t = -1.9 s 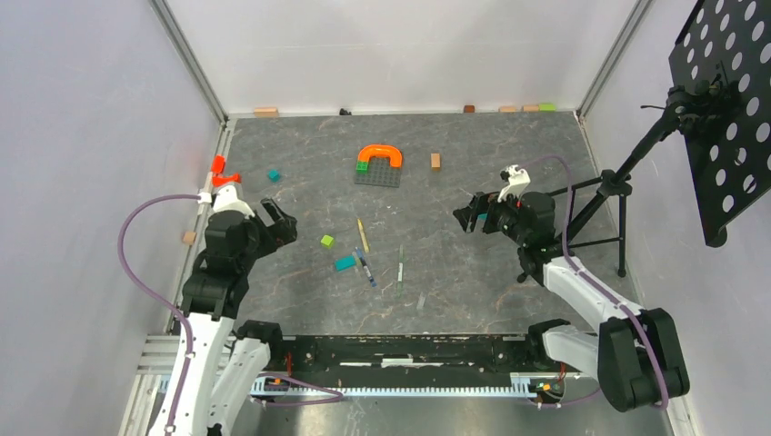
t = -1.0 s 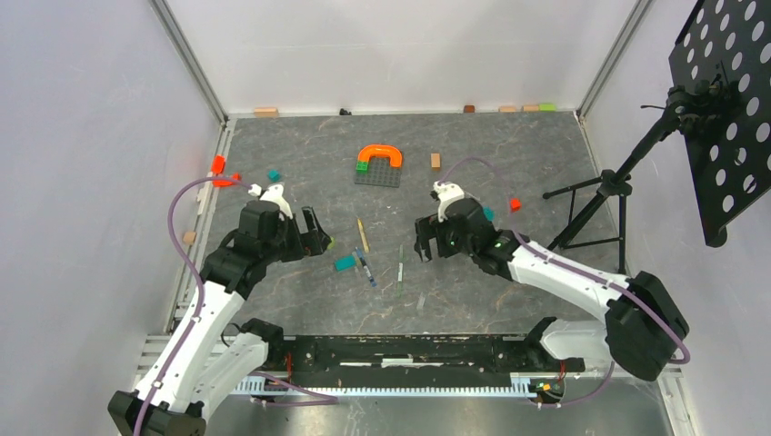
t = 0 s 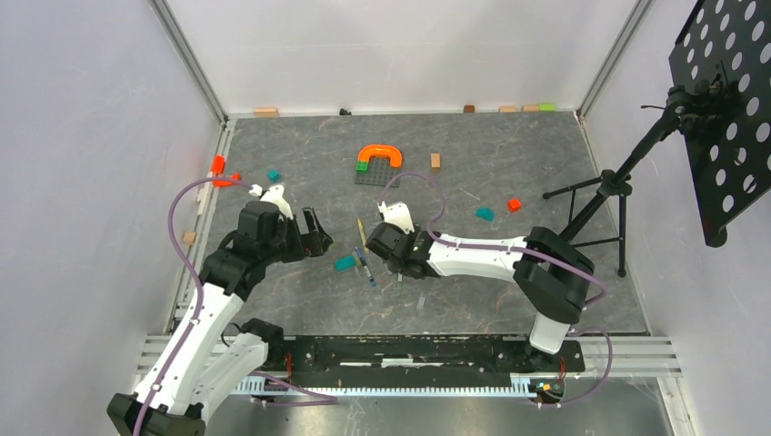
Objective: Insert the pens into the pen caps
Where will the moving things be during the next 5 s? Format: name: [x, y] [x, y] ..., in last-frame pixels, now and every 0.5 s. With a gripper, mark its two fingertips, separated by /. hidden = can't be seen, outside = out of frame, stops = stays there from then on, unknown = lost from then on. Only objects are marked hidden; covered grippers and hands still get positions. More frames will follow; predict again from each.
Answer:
green and white pen: [400, 266] hidden hidden hidden hidden hidden hidden [404, 230] [388, 229] stops
clear pen cap: [420, 302] [420, 302] [420, 302] [420, 302] [420, 302] [424, 304] [440, 309] [454, 314] stops
robot's left gripper: [299, 245]/[330, 240] [299, 245]/[330, 240] [299, 245]/[330, 240] [299, 245]/[330, 240] [299, 245]/[330, 240] [311, 245]/[340, 239] [333, 244]/[357, 235] [373, 218]/[402, 228] [394, 213]/[410, 230] [384, 220]/[398, 236] [388, 222]/[395, 230]
robot's right gripper: [395, 261]/[416, 254] [398, 265]/[413, 260] [398, 263]/[407, 261] [402, 262]/[402, 262] [408, 263]/[408, 263] [406, 260]/[406, 260] [415, 254]/[415, 254] [449, 244]/[468, 241] [472, 251]/[492, 249] [465, 257]/[484, 254] [462, 260]/[481, 256]

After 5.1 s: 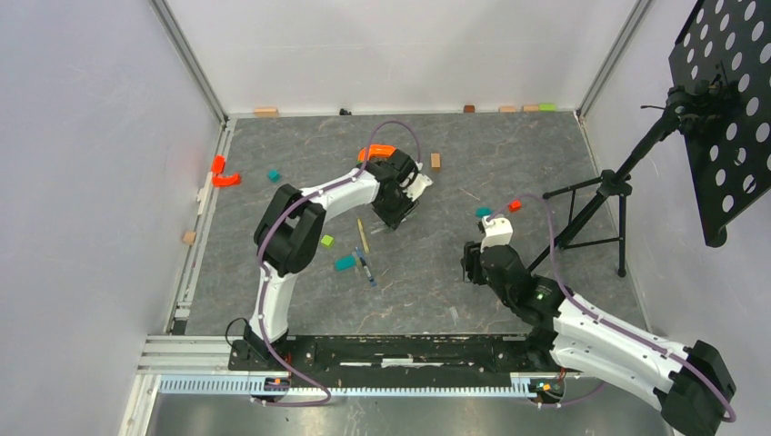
green and white pen: [389, 225] [391, 224] [393, 226] [407, 210] [406, 212] [402, 218] [402, 225] stops
robot's left gripper: [388, 222]/[394, 228] [391, 223]/[393, 224] [396, 225]/[397, 226] [406, 212]/[408, 213] [396, 210]/[397, 211] [397, 222]/[398, 223] [401, 231]/[402, 232] [394, 221]/[408, 240] [393, 216]/[403, 237] [405, 226]/[410, 236] [411, 233]/[411, 233]
robot's right gripper: [462, 260]/[480, 257] [459, 262]/[477, 258] [461, 247]/[479, 246] [449, 236]/[464, 234] [422, 222]/[435, 216] [408, 215]/[420, 207] [406, 209]/[414, 205] [406, 207]/[406, 207] stops

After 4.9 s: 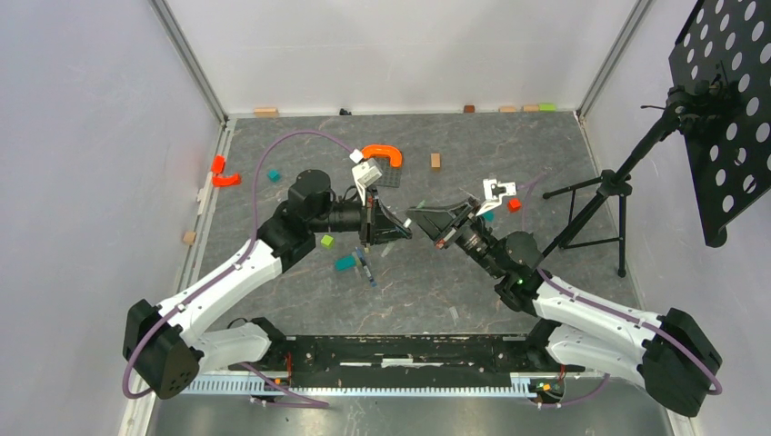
green and white pen: [404, 228] [402, 228] [345, 200] [296, 201] hidden hidden hidden hidden [293, 204] [300, 205] [303, 206]
robot's left gripper: [411, 232]/[411, 234] [409, 233]/[409, 233] [348, 203]/[348, 203] [292, 212]/[292, 212] [288, 211]/[288, 211] [289, 211]/[289, 211] [290, 211]/[290, 211] [290, 211]/[290, 211] [294, 212]/[294, 212] [305, 213]/[305, 213] [307, 213]/[307, 213]
robot's right gripper: [407, 209]/[407, 209] [407, 214]/[418, 207] [397, 228]/[418, 221] [352, 266]/[364, 259] [347, 271]/[358, 265] [354, 272]/[360, 268] [356, 271]/[359, 269] [357, 272]/[359, 271] [366, 275]/[366, 275] [368, 266]/[368, 266] [373, 262]/[373, 262]

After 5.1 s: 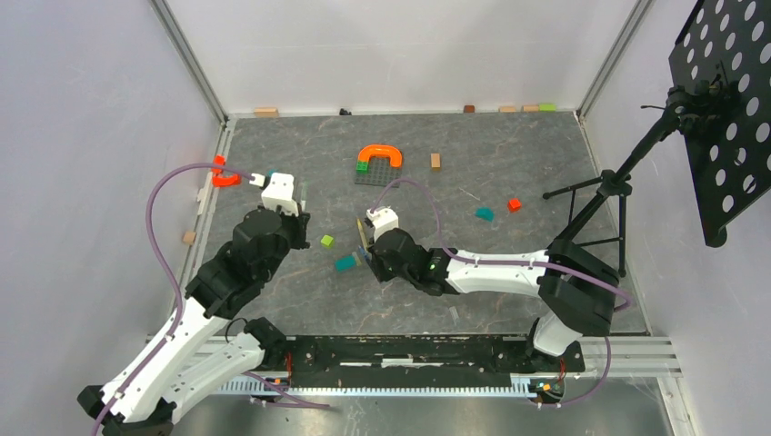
green and white pen: [302, 206] [304, 206] [333, 231] [335, 231] hidden [300, 249] [303, 243] [306, 236] [306, 236] hidden [306, 236]
robot's left gripper: [306, 213]/[306, 213] [307, 213]/[307, 213] [339, 229]/[339, 229] [332, 224]/[332, 224] [297, 228]/[298, 228] [294, 245]/[308, 245] [291, 241]/[312, 242] [299, 218]/[321, 217] [311, 222]/[332, 218] [323, 241]/[345, 235] [358, 257]/[383, 246]
robot's right gripper: [373, 261]/[373, 261] [377, 259]/[377, 259] [400, 257]/[404, 256] [394, 265]/[414, 253] [389, 276]/[411, 261] [371, 272]/[387, 258] [375, 271]/[378, 268] [380, 269]/[380, 269] [383, 263]/[384, 262] [389, 264]/[402, 253] [452, 251]/[470, 247]

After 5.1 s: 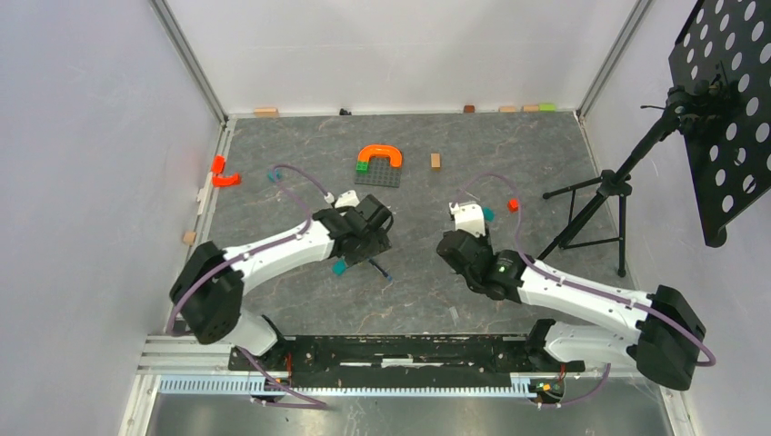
blue pen: [377, 266] [377, 266] [379, 264] [382, 265] [381, 275] [392, 270] [404, 264] [409, 267] [410, 266] [407, 279] [406, 279]
robot's left gripper: [360, 258]/[384, 247] [368, 265]/[382, 258] [376, 262]/[382, 259] [380, 261]/[380, 261] [380, 271]/[380, 271] [393, 270]/[393, 270] [405, 266]/[405, 266] [410, 268]/[410, 268] [396, 268]/[411, 284] [409, 277]/[412, 290] [416, 279]/[417, 284]
robot's right gripper: [457, 253]/[475, 250] [464, 256]/[483, 253] [464, 257]/[483, 254] [461, 256]/[478, 253] [447, 252]/[463, 249] [429, 256]/[442, 253] [417, 251]/[427, 248] [405, 254]/[409, 253] [404, 256]/[404, 256] [400, 269]/[400, 269] [400, 269]/[400, 269]

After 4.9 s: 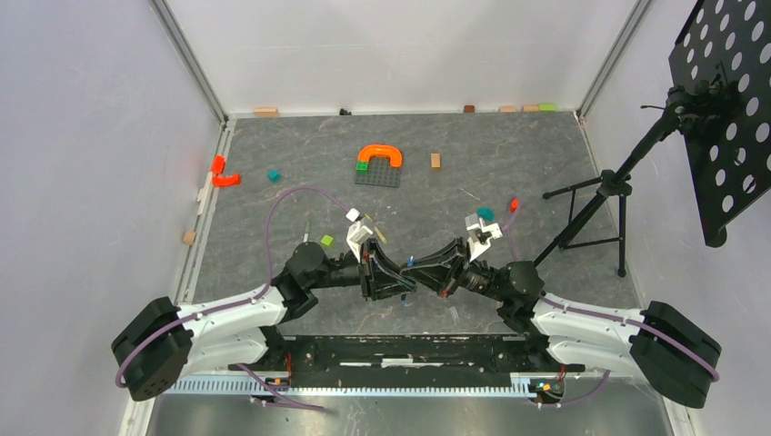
blue pen: [406, 279] [406, 277] [352, 252] [308, 257] [301, 258] [301, 258] [301, 258] [301, 258] [305, 258] [316, 258] [347, 259]
robot's left gripper: [416, 279]/[416, 285] [416, 281]/[416, 281] [362, 254]/[362, 254] [310, 254]/[310, 254] [308, 257]/[308, 257] [308, 257]/[308, 257] [309, 257]/[309, 257] [309, 257]/[309, 257] [309, 257]/[309, 257] [321, 256]/[321, 256] [367, 261]/[367, 261]
robot's right gripper: [400, 269]/[400, 269] [400, 275]/[401, 261] [401, 224]/[420, 211] [363, 254]/[376, 241] [351, 260]/[361, 249] [352, 259]/[359, 250] [353, 258]/[358, 251] [356, 256]/[356, 256] [365, 257]/[365, 257] [381, 251]/[381, 251] [408, 236]/[408, 236]

